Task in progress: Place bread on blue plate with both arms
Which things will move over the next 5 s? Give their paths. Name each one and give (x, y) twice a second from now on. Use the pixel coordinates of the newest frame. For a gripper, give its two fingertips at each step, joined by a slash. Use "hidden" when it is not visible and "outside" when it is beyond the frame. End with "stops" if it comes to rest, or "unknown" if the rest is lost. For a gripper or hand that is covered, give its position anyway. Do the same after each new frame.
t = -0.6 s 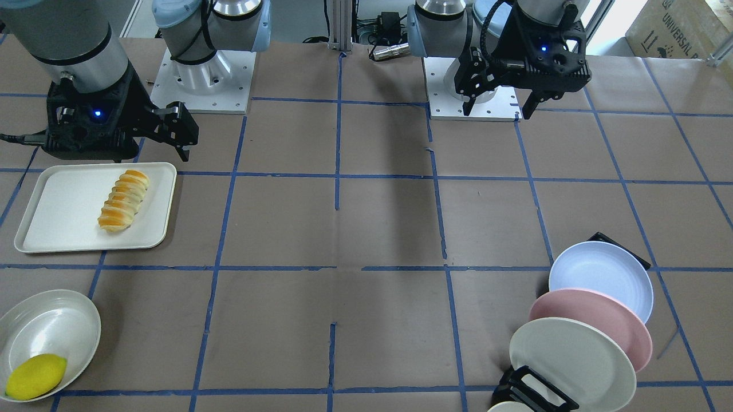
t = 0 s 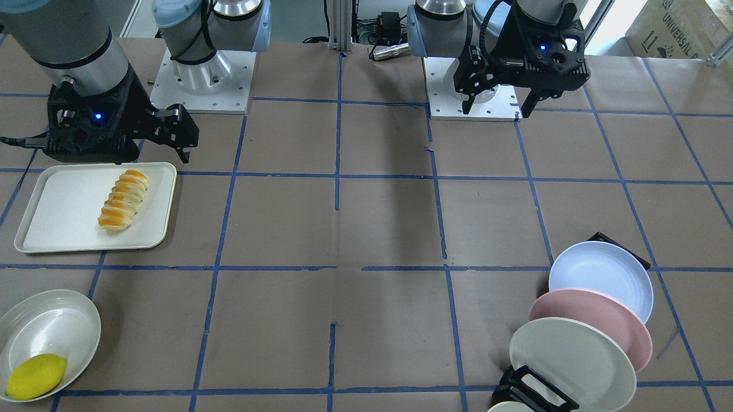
ridged bread roll: (124, 199) (124, 199) (124, 199) (124, 199) (124, 199) (125, 198) (127, 196) (127, 196) (127, 196) (129, 195) (146, 185)
light blue plate: (601, 287) (601, 287) (601, 287) (601, 287) (601, 287) (604, 288) (608, 289) (616, 283) (596, 238) (561, 189) (476, 211)
robot's left gripper: (525, 117)/(470, 114) (598, 144)/(548, 145) (676, 192)/(632, 191) (701, 267)/(663, 263) (665, 296)/(635, 291) (644, 300)/(626, 296) (650, 302)/(648, 301) (667, 286)/(664, 286) (675, 236)/(672, 235) (606, 197)/(603, 196) (477, 211)/(474, 211)
robot's right gripper: (185, 162)/(124, 162) (185, 163)/(124, 163) (181, 169)/(122, 167) (108, 215)/(59, 208) (131, 229)/(91, 225) (138, 222)/(99, 217) (136, 208)/(96, 203) (143, 202)/(104, 196) (143, 202)/(106, 196) (133, 203)/(113, 200) (118, 196)/(112, 195)

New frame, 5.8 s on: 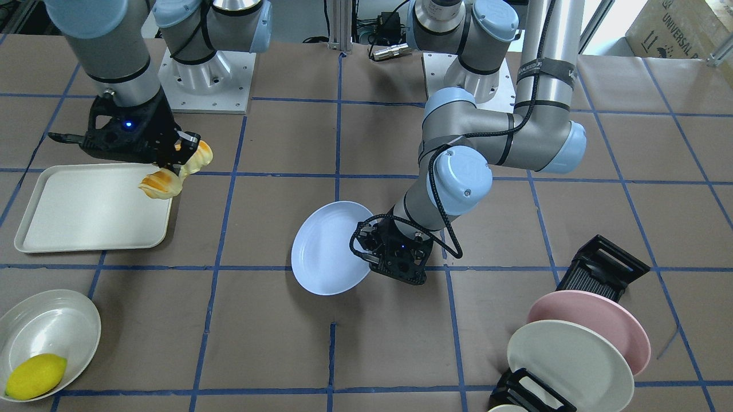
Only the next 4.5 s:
ridged bread roll: (176, 169) (236, 197) (296, 226) (344, 251) (350, 247) (355, 248) stops
light blue plate: (333, 248) (339, 257) (342, 262) stops
robot's left gripper: (375, 257)/(371, 256) (412, 268)/(387, 261) (495, 224)/(447, 218) (533, 171)/(479, 168) (540, 153)/(482, 150) stops
robot's right gripper: (176, 175)/(170, 175) (235, 197)/(230, 197) (297, 229)/(292, 230) (348, 254)/(344, 255) (347, 250)/(343, 251) (358, 242)/(331, 251) (355, 238)/(313, 250) (303, 256)/(248, 263) (226, 252)/(161, 252) (205, 174)/(142, 173)

